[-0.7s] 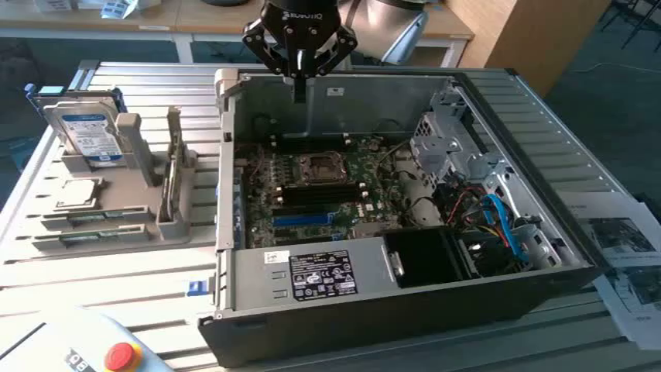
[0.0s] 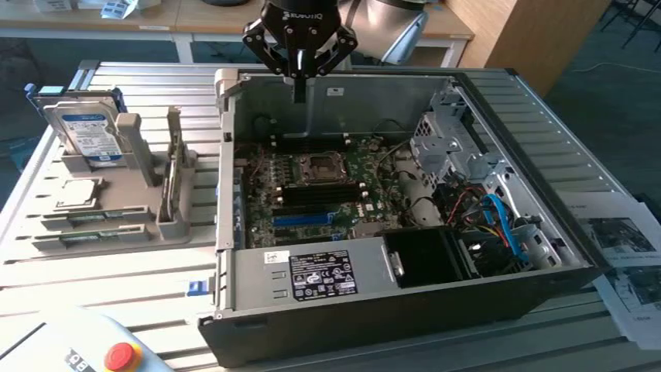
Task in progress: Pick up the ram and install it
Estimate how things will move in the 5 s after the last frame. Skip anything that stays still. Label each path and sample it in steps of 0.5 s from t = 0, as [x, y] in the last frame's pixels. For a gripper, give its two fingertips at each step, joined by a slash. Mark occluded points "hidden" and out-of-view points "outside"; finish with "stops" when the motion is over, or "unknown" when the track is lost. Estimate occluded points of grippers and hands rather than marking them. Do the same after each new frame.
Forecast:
gripper: [299, 98]/[299, 98] [297, 98]/[297, 98] [288, 98]/[287, 98] [278, 99]/[278, 99] [272, 99]/[272, 99] [267, 99]/[267, 99] [259, 99]/[259, 99] [250, 100]/[250, 100] [242, 100]/[242, 100] [235, 101]/[235, 101] [228, 102]/[228, 102]

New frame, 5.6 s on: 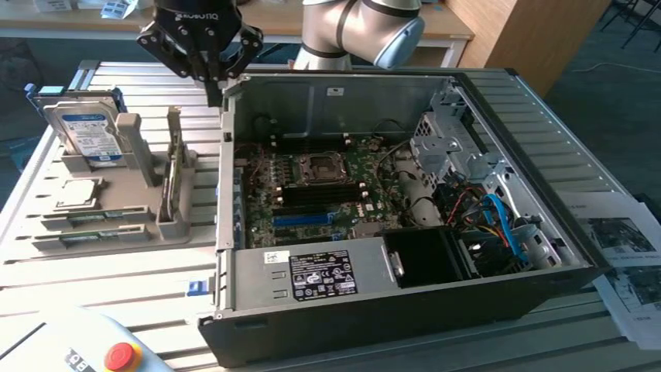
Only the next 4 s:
gripper: [218, 102]/[218, 102] [210, 103]/[209, 103] [201, 104]/[201, 104] [192, 105]/[192, 105] [183, 105]/[183, 105] [174, 106]/[174, 106] [166, 107]/[166, 107] [158, 108]/[158, 108] [150, 108]/[149, 108]

